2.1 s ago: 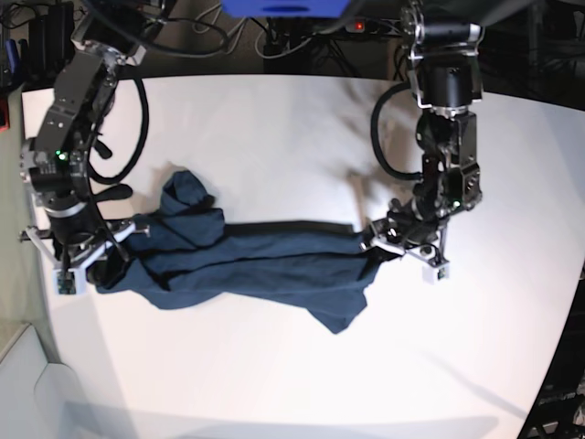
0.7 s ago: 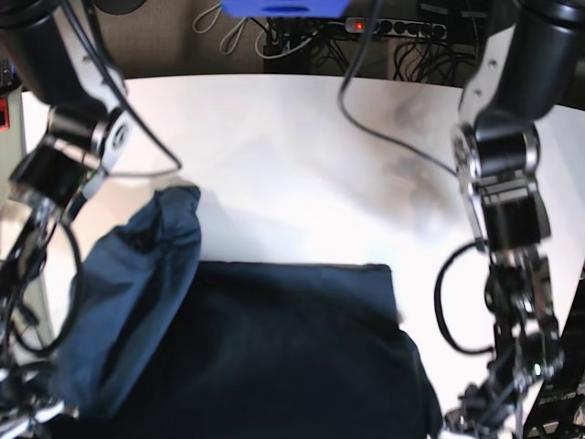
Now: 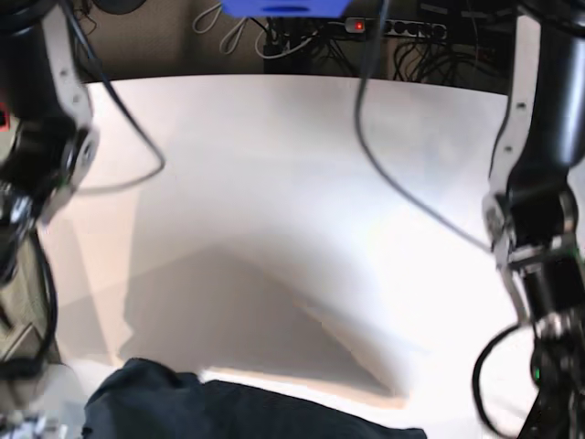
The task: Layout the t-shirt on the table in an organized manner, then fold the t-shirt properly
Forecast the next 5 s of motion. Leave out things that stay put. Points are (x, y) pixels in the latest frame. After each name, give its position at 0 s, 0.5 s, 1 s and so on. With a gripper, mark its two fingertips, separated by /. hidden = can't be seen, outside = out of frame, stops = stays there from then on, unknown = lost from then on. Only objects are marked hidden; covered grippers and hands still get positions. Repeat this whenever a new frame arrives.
dark blue t-shirt: (229, 423) (259, 356) (289, 289) (302, 260) (302, 257) (302, 255) (307, 242) (320, 198) stops
robot's left gripper: outside (481, 286)/(479, 287) (503, 204)/(502, 205) (490, 162)/(474, 168) (576, 197)/(563, 208) (455, 231)/(446, 236) (486, 203)/(485, 204) (492, 221)/(491, 221) (484, 207)/(484, 207) (488, 198)/(488, 198) (488, 197)/(487, 197)
robot's right gripper: outside (120, 288)/(118, 288) (175, 184)/(172, 184) (178, 124)/(152, 133) (117, 163)/(90, 170) (142, 258)/(134, 260) (141, 209)/(139, 209) (143, 159)/(140, 160) (134, 271)/(110, 280) (182, 333)/(158, 336) (198, 305)/(176, 307)

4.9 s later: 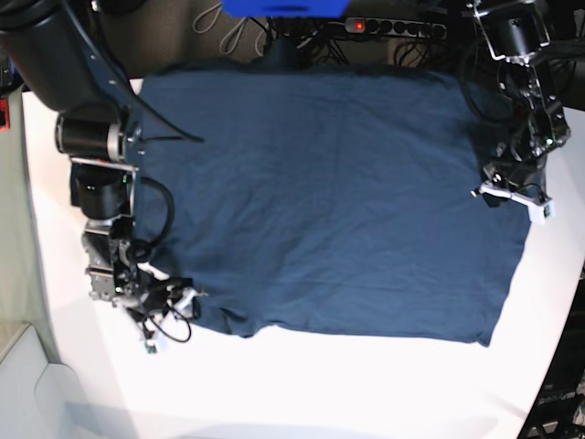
dark blue t-shirt: (324, 196) (324, 197) (320, 199) (324, 197) (320, 199) (322, 196) (322, 195) (320, 193) (320, 183) (324, 181) (324, 181)
robot's left gripper: (488, 197)/(488, 197) (488, 193)/(488, 193) (489, 190)/(489, 190) (488, 190)/(488, 190) (489, 186)/(489, 186) (490, 180)/(490, 180) (510, 213)/(510, 213) (477, 251)/(477, 251) (483, 235)/(483, 235) (485, 227)/(485, 227) (485, 227)/(485, 227)
robot's right gripper: (196, 314)/(174, 316) (197, 299)/(194, 299) (181, 370)/(179, 370) (195, 307)/(193, 307) (194, 394)/(188, 395) (218, 365)/(190, 370) (206, 290)/(204, 291) (158, 251)/(157, 251) (137, 208)/(135, 209) (232, 286)/(230, 287) (239, 294)/(238, 295)

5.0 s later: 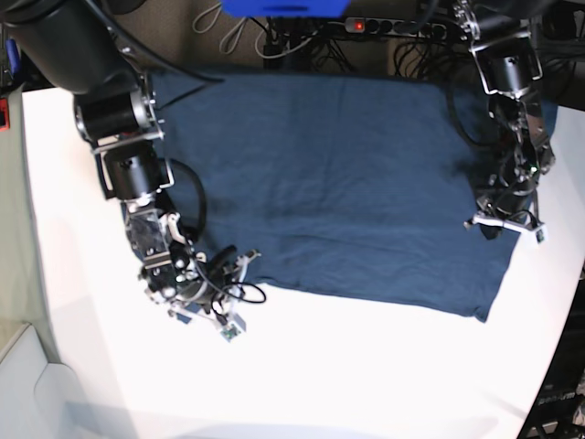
dark blue t-shirt: (324, 181) (330, 181) (336, 181) (340, 181) (335, 181) (322, 180) (320, 180) (321, 180) (324, 187) (310, 200) (307, 201)
robot's left gripper: (485, 227)/(485, 227) (485, 226)/(485, 226) (485, 223)/(485, 223) (485, 222)/(485, 222) (484, 223)/(484, 223) (484, 223)/(484, 223) (469, 235)/(469, 235) (483, 229)/(483, 229) (488, 236)/(488, 236) (446, 283)/(446, 283) (496, 274)/(495, 274)
robot's right gripper: (239, 294)/(238, 295) (259, 288)/(258, 289) (312, 293)/(311, 295) (255, 305)/(253, 306) (196, 276)/(194, 277) (141, 267)/(140, 268) (132, 328)/(130, 329) (138, 211)/(136, 213) (156, 227)/(155, 228) (155, 287)/(154, 288) (108, 301)/(107, 302)

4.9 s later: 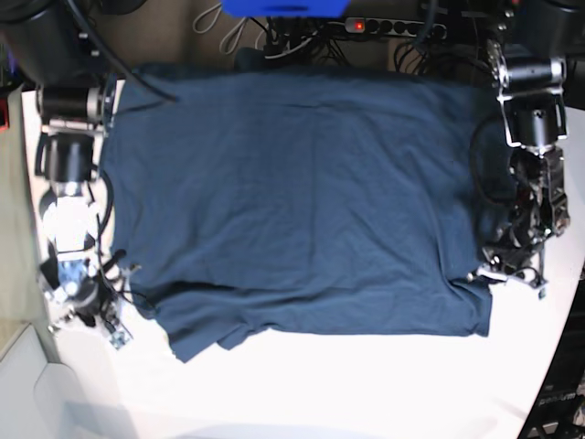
dark blue t-shirt: (307, 201) (307, 201) (298, 224) (293, 238) stops
robot's left gripper: (485, 282)/(485, 282) (507, 205)/(507, 205) (508, 227)/(508, 227) (493, 271)/(493, 271) (515, 212)/(515, 212) (517, 189)/(517, 189) (525, 220)/(525, 220) (546, 159)/(527, 172) (528, 135)/(510, 148) (519, 148)/(517, 149) (513, 141)/(512, 141)
robot's right gripper: (116, 317)/(114, 318) (150, 208)/(148, 209) (139, 252)/(137, 253) (118, 273)/(117, 274) (134, 214)/(132, 215) (135, 201)/(133, 202) (147, 172)/(145, 174) (115, 143)/(87, 153) (118, 128)/(90, 138) (106, 125)/(78, 135) (120, 106)/(91, 115)

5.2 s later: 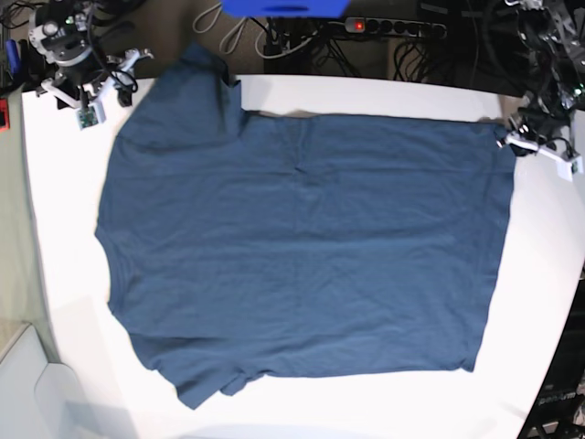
dark blue t-shirt: (294, 236) (294, 236) (294, 236) (294, 236) (294, 236) (289, 253) (284, 269) (286, 259) (289, 241) (291, 229) (292, 227)
robot's left gripper: (517, 153)/(516, 153) (518, 154)/(517, 155) (518, 153)/(517, 153) (518, 150)/(517, 150) (528, 170)/(527, 170) (535, 223)/(534, 224) (540, 242)/(540, 243) (542, 212)/(541, 212) (541, 163)/(540, 164) (535, 133)/(535, 133) (540, 147)/(539, 147)
robot's right gripper: (127, 105)/(99, 113) (133, 96)/(98, 106) (171, 99)/(133, 111) (175, 96)/(146, 104) (145, 114)/(144, 114) (96, 197)/(95, 197) (75, 216)/(74, 216) (81, 175)/(80, 175) (112, 139)/(111, 139) (122, 113)/(121, 113) (131, 123)/(130, 124)

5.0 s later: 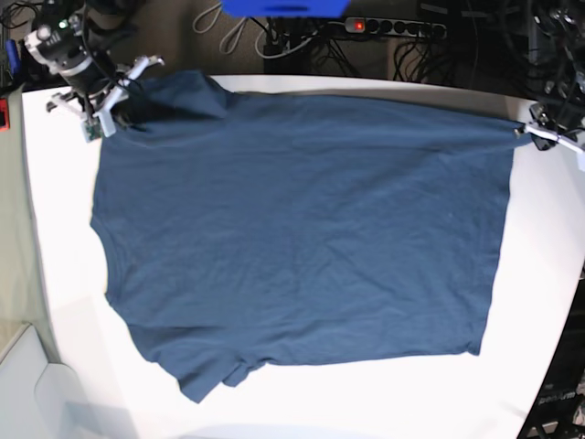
dark blue t-shirt: (292, 227) (292, 247) (294, 252) (295, 257) (295, 260) stops
robot's left gripper: (540, 147)/(539, 147) (542, 173)/(541, 173) (534, 172)/(534, 172) (519, 209)/(519, 209) (525, 221)/(525, 221) (522, 219)/(514, 224) (547, 207)/(529, 217) (512, 177)/(496, 187) (504, 182)/(503, 183) stops
robot's right gripper: (131, 123)/(130, 124) (123, 168)/(121, 168) (123, 211)/(121, 211) (144, 228)/(143, 228) (137, 237)/(136, 237) (156, 233)/(147, 237) (125, 225)/(96, 232) (116, 202)/(87, 209) (90, 199)/(61, 205) (126, 174)/(98, 179) (110, 178)/(108, 178)

